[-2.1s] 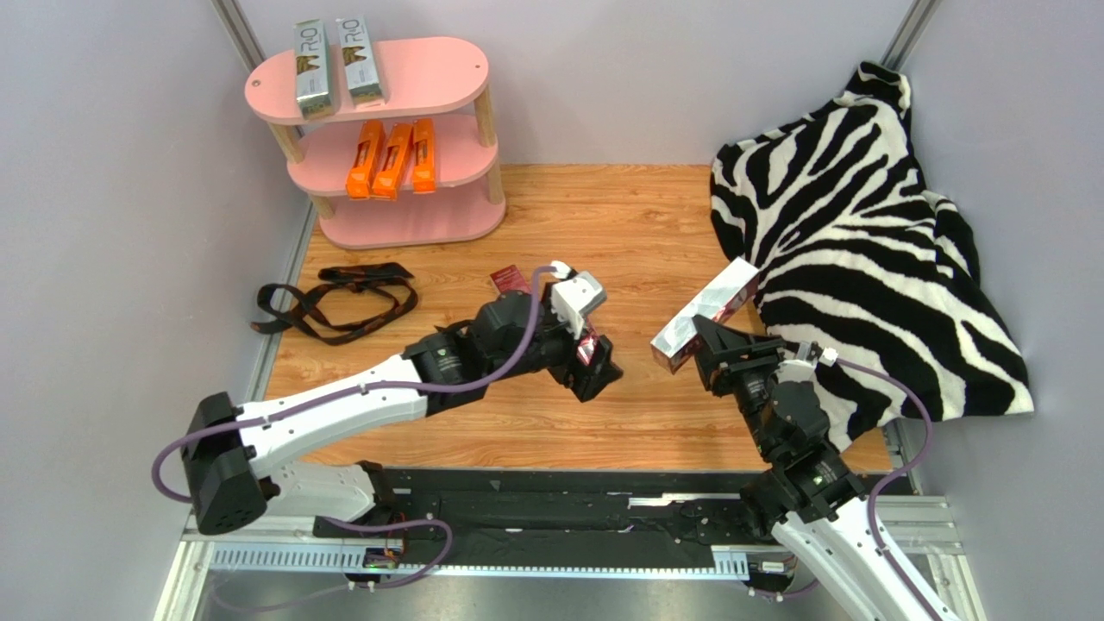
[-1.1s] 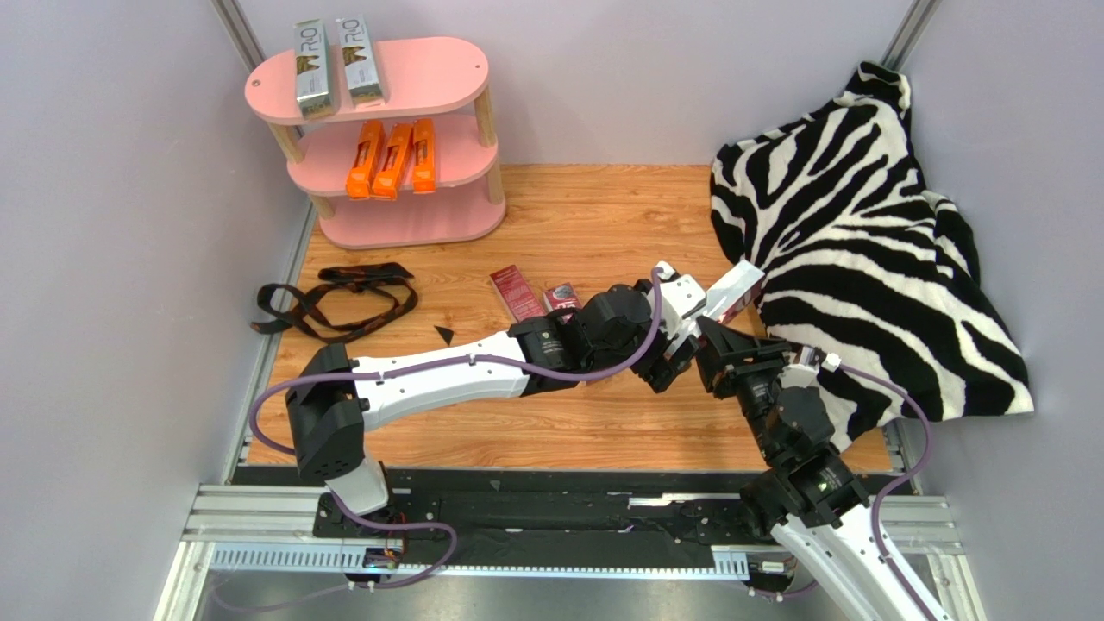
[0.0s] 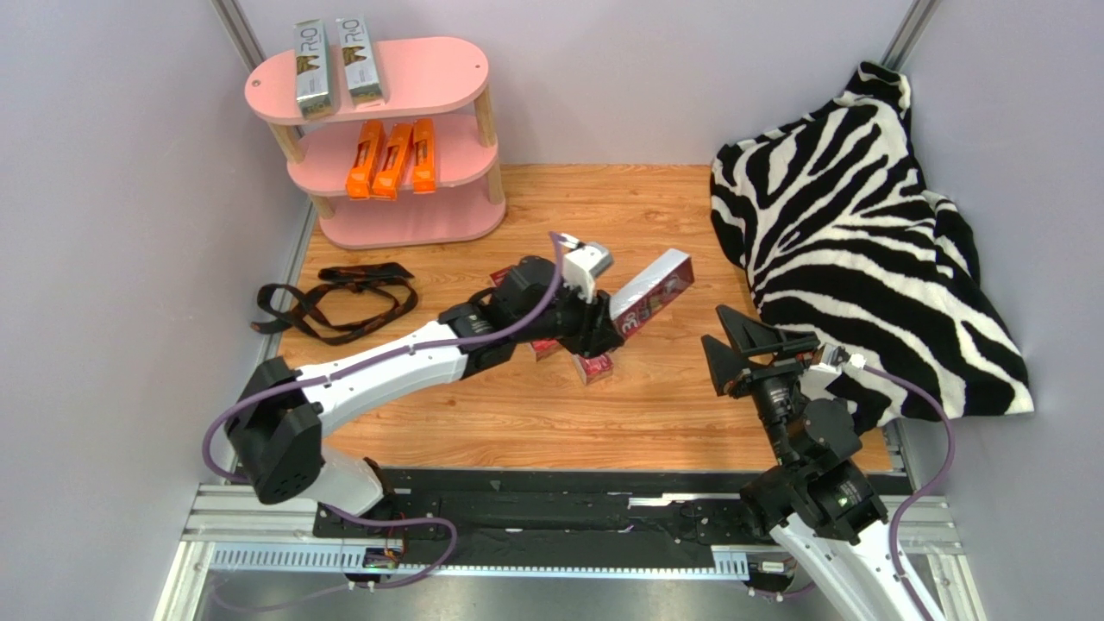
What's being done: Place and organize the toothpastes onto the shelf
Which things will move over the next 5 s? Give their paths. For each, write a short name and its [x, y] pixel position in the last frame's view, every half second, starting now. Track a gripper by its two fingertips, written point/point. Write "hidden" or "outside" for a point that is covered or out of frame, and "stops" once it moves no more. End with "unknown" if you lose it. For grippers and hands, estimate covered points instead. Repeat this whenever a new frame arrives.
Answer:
red toothpaste box: [647, 295] [553, 298] [478, 301] [442, 293] [434, 292] [421, 267] [409, 242] [401, 224] [395, 216] stops
robot's left gripper: [611, 329]/[624, 339] [532, 343]/[542, 345] [459, 342]/[464, 336] [440, 333]/[442, 324] [437, 319]/[435, 307] [426, 291]/[424, 280] [414, 258]/[411, 247] [407, 247]/[405, 235] [403, 234]/[401, 222] [402, 234]/[401, 222] [399, 255]/[402, 231]
robot's right gripper: [720, 307]/[706, 335] [719, 309]/[709, 337] [712, 312]/[708, 340] [706, 314]/[707, 342] [703, 308]/[713, 335] [692, 306]/[710, 333] [691, 306]/[710, 333] [691, 307]/[710, 333] [691, 310]/[713, 336] [691, 316]/[713, 341] [688, 319]/[710, 344]

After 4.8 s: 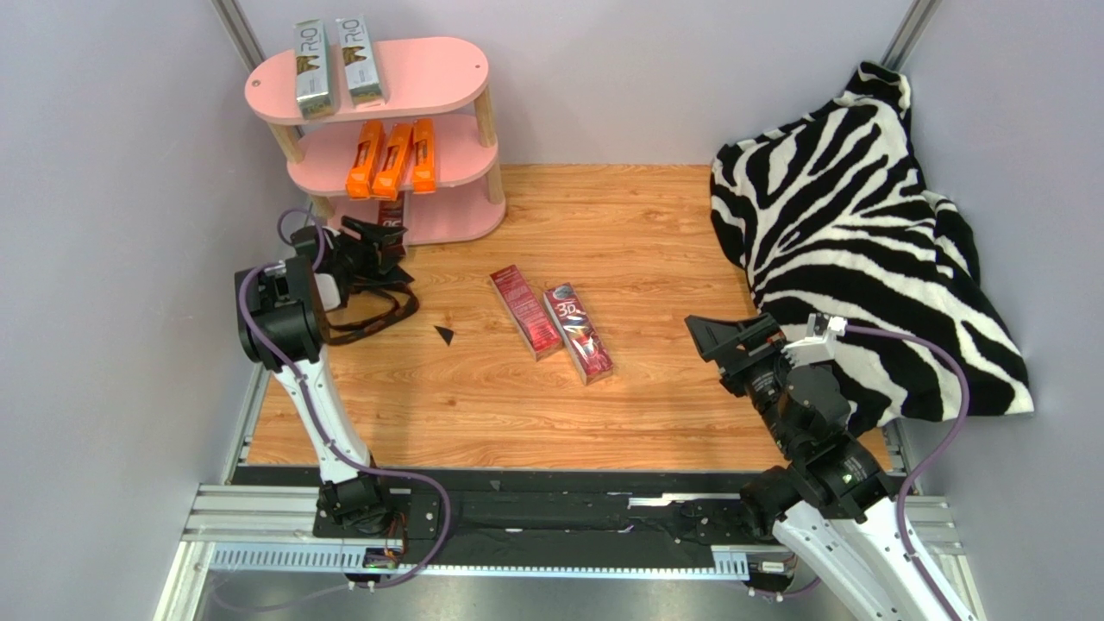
red 3D toothpaste box: [578, 333] [578, 333] [578, 333] [578, 333] [578, 333] [578, 333] [580, 333] [582, 333] [592, 331] [616, 300] [656, 316]
robot's left gripper: [402, 251]/[403, 228] [399, 263]/[403, 235] [399, 267]/[405, 239] [433, 274]/[445, 257] [468, 297]/[495, 294] [483, 339]/[515, 340] [480, 342]/[513, 343] [471, 341]/[504, 345] [476, 339]/[509, 349] [501, 331]/[537, 350] [551, 335]/[584, 369]
robot's right gripper: [689, 318]/[711, 343] [687, 323]/[709, 348] [679, 328]/[704, 351] [651, 339]/[691, 355] [599, 346]/[647, 343] [574, 343]/[620, 329] [564, 346]/[605, 329] [569, 343]/[597, 333] [575, 342]/[601, 337] [596, 304]/[620, 310] [637, 311]/[648, 326]

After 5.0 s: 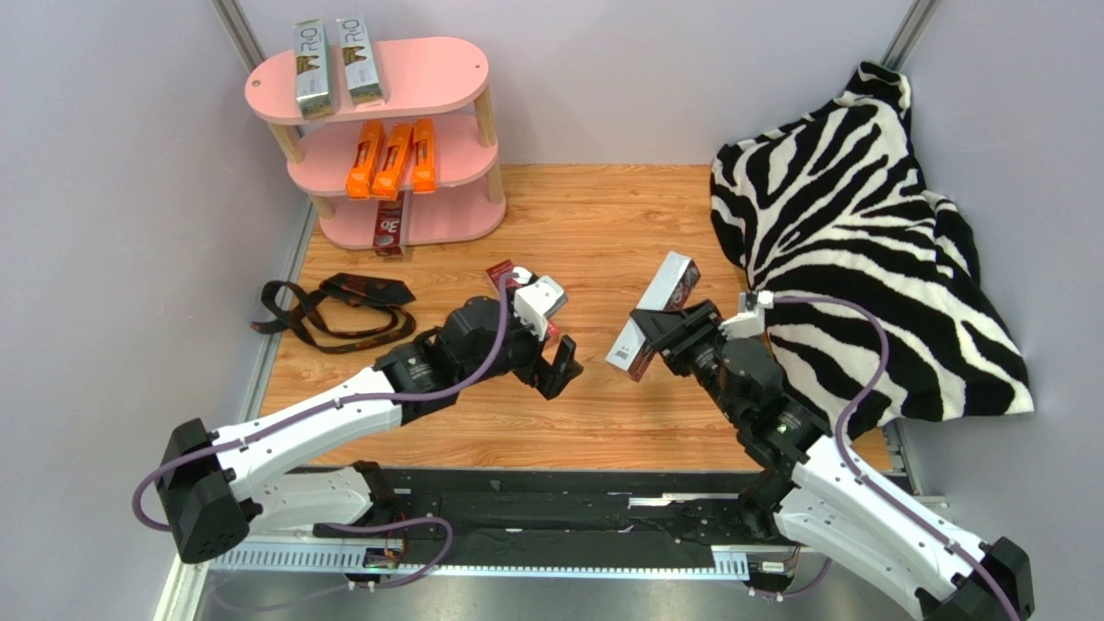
red 3D toothpaste box: [654, 316] [678, 322] [684, 321] [688, 322] [693, 319] [684, 317] [617, 311] [541, 303] [450, 294] [418, 301] [403, 281]
robot's left gripper: [548, 334]/[582, 367] [610, 348]/[639, 391] [627, 341]/[657, 383] [646, 329]/[671, 360] [650, 336]/[669, 360] [646, 338]/[661, 356] [584, 333]/[599, 344] [517, 332]/[529, 334] [441, 321]/[445, 315] [418, 333]/[418, 322] [406, 312]/[406, 302]
robot's right gripper: [634, 311]/[646, 326] [663, 313]/[663, 332] [669, 312]/[665, 333] [670, 315]/[666, 336] [675, 315]/[669, 335] [678, 311]/[671, 340] [680, 315]/[677, 344] [678, 318]/[678, 347] [675, 321]/[678, 350] stops

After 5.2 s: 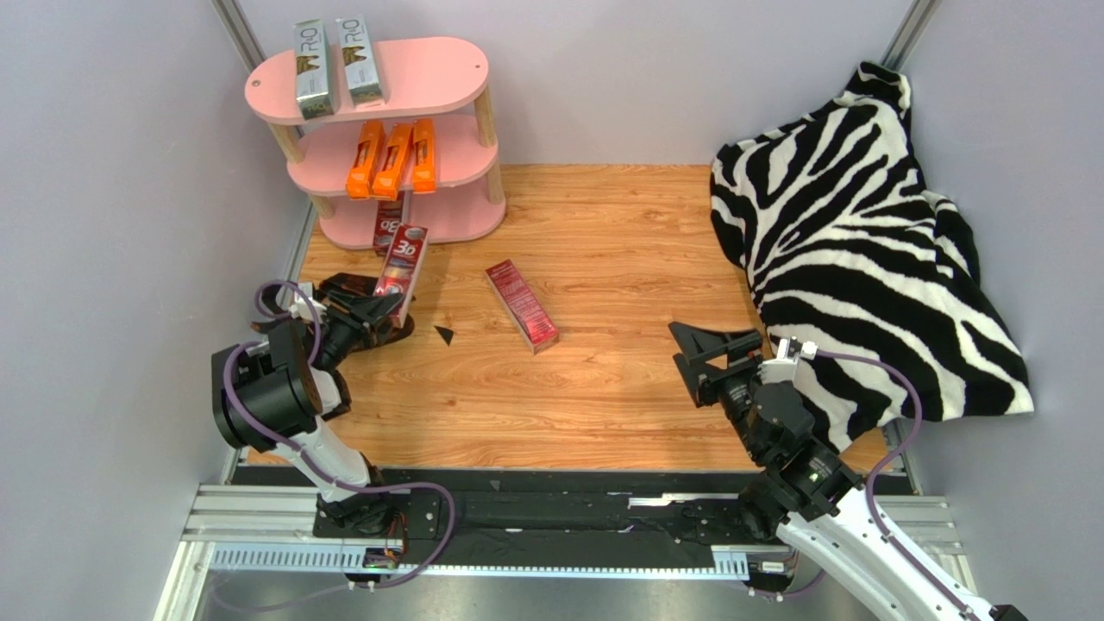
red 3D toothpaste box: [398, 274] [375, 255] [352, 235] [348, 228] [356, 228] stops
robot's left gripper: [402, 304]/[400, 293] [383, 278]/[381, 267] [363, 261]/[360, 249] [359, 258]/[356, 245] [370, 247]/[367, 235] [371, 255]/[366, 226] [374, 262]/[369, 235] [380, 279]/[378, 262] [375, 273]/[373, 265] [370, 262]/[368, 254] [381, 280]/[378, 258]
robot's right gripper: [672, 325]/[677, 354] [669, 329]/[675, 359] [672, 330]/[677, 359] [673, 333]/[678, 362] [673, 335]/[679, 364] [676, 339]/[683, 368] [674, 342]/[681, 370] [670, 345]/[678, 373] [671, 348]/[678, 376] [669, 349]/[678, 377] [661, 351]/[679, 378]

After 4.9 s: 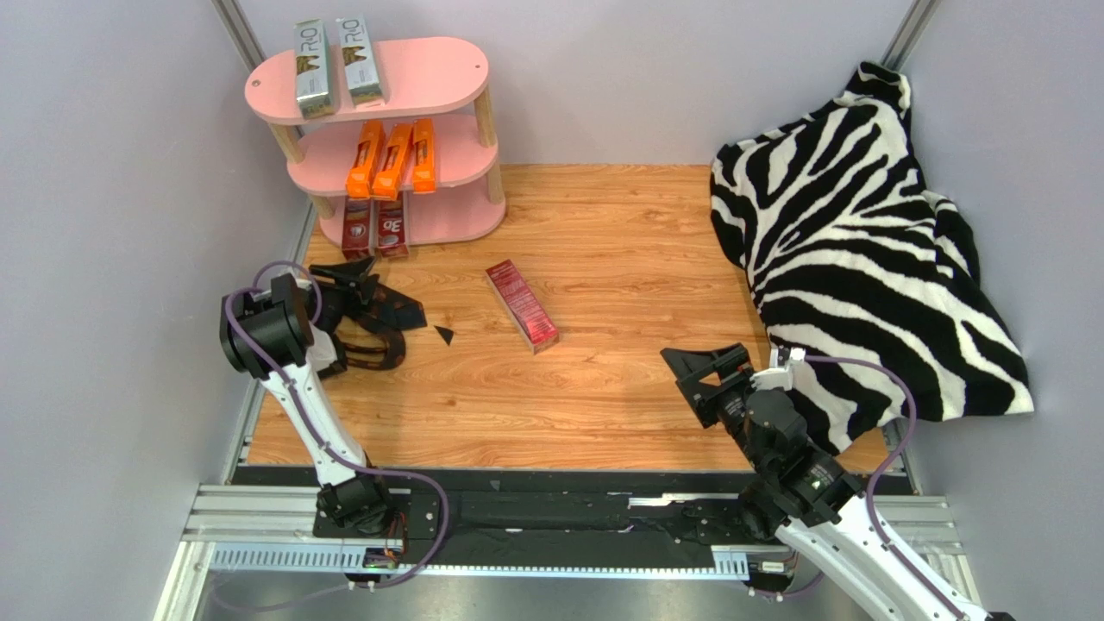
red toothpaste box with small print: [521, 305] [521, 305] [521, 305] [521, 305] [521, 305] [521, 305] [519, 307] [524, 317] [526, 319] [520, 326] [513, 336]
robot's left gripper: [376, 273]/[373, 256] [392, 274]/[393, 251] [383, 273]/[408, 266] [395, 315]/[424, 302] [400, 309]/[429, 298] [408, 317]/[434, 307] [413, 314]/[438, 306] [417, 318]/[440, 313] [425, 325]/[446, 315] [467, 328]/[488, 319] [492, 320]/[507, 313]
robot's right gripper: [664, 352]/[679, 380] [648, 351]/[677, 373] [625, 336]/[667, 350] [558, 317]/[607, 311] [522, 327]/[567, 311] [511, 319]/[554, 302] [516, 330]/[548, 317] [524, 338]/[547, 330] [533, 349]/[557, 343] [523, 354]/[548, 347] [510, 369]/[536, 359]

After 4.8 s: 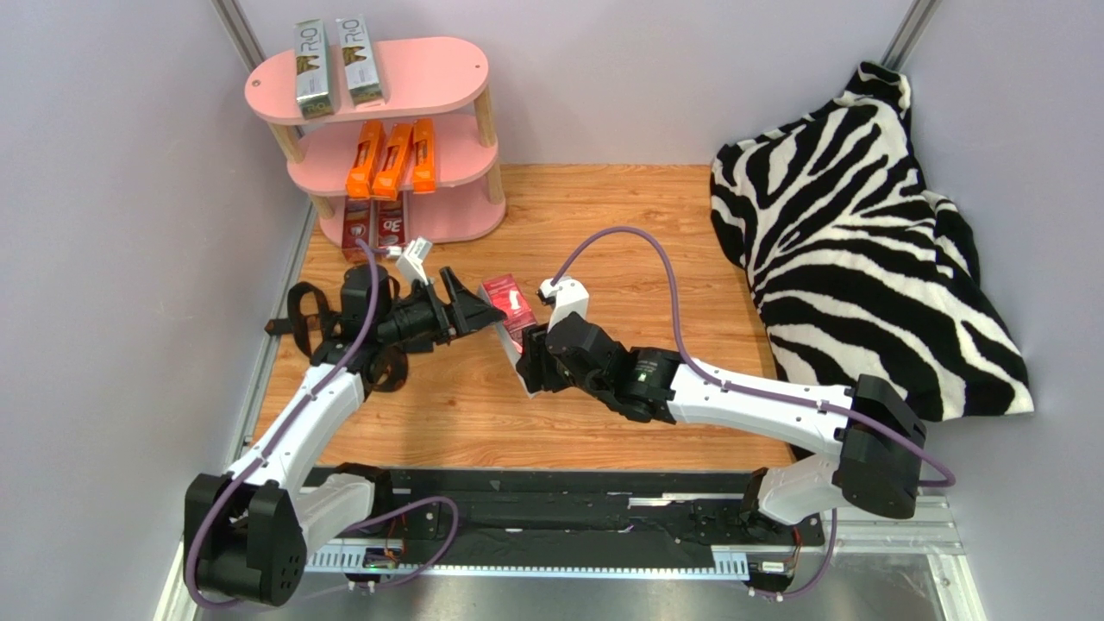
red toothpaste box with small print: [516, 335] [508, 338] [506, 336] [521, 346] [535, 358] [536, 363] [583, 346] [640, 324] [673, 313] [681, 313] [672, 329]
robot's left gripper: [486, 323]/[505, 315] [496, 315]/[507, 309] [500, 296]/[509, 295] [514, 303]/[517, 306] [547, 327]/[546, 334] [551, 325]/[546, 337] [543, 301]/[551, 315] [551, 306]/[557, 316] [602, 335]/[605, 346] [629, 341]/[626, 347] [626, 339]/[624, 345]
robot's right gripper: [519, 365]/[545, 356] [507, 367]/[533, 358] [491, 369]/[534, 347] [542, 357]/[582, 330] [525, 390]/[550, 358] [526, 385]/[539, 367] [558, 359]/[568, 349] [642, 335]/[652, 331] [660, 325]/[667, 322] [668, 324]/[674, 321] [664, 327]/[684, 320]

